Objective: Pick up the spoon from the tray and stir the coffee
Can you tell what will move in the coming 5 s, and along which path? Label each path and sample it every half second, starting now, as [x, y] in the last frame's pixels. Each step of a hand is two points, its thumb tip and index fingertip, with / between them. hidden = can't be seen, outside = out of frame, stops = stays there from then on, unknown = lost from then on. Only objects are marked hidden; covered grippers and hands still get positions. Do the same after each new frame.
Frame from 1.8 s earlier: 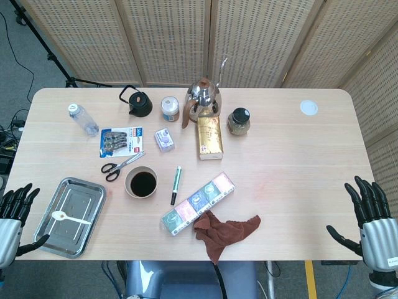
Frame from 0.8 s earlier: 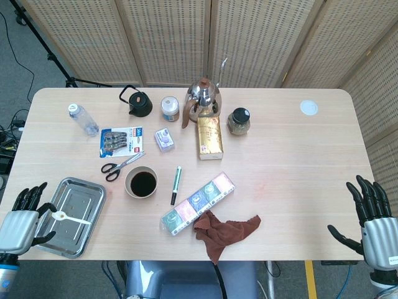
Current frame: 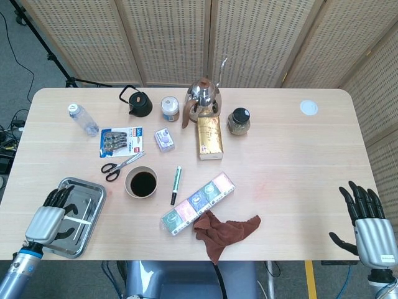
white plastic spoon: [70, 218] [70, 218] [70, 218] [70, 218] [70, 218] [70, 218] [70, 218] [73, 215] [86, 207] [124, 191] [140, 183]
left robot hand: [73, 229]/[76, 213] [81, 228]/[84, 217] [83, 227]/[86, 219] [86, 226]/[88, 220] [88, 226]/[89, 221] [87, 226]/[89, 221] [86, 225]/[88, 220] [86, 221]/[88, 217] [101, 210]/[102, 205] [130, 195]/[130, 190] [143, 185]/[143, 181]

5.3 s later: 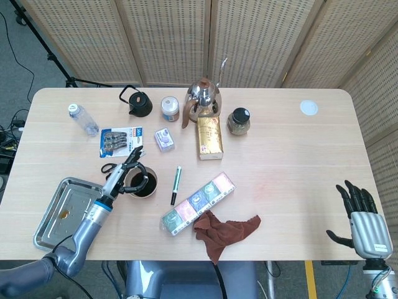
white plastic spoon: [144, 181] [151, 179] [153, 183] [148, 186] [146, 180] [151, 180] [142, 183] [145, 180] [149, 188] [144, 185] [147, 182]
left robot hand: [146, 181]/[146, 176] [155, 178]/[154, 174] [158, 184]/[157, 180] [152, 187]/[152, 182] [150, 181]/[150, 177] [156, 181]/[155, 178] [145, 182]/[144, 178] [149, 180]/[148, 176] [152, 189]/[152, 185] [147, 186]/[147, 182] [150, 183]/[150, 179]

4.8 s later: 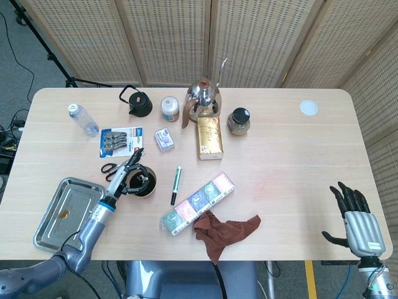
white plastic spoon: [144, 180] [151, 184] [150, 181] [151, 182] [150, 184] [148, 179] [154, 181] [147, 187] [145, 179] [152, 182] [151, 186]
left robot hand: [147, 181]/[147, 176] [155, 186]/[154, 182] [154, 182]/[153, 178] [155, 183]/[155, 179] [154, 186]/[154, 182] [153, 180]/[152, 175] [159, 183]/[159, 179] [150, 189]/[150, 184] [149, 179]/[149, 175] [157, 184]/[157, 180] [157, 194]/[150, 164]

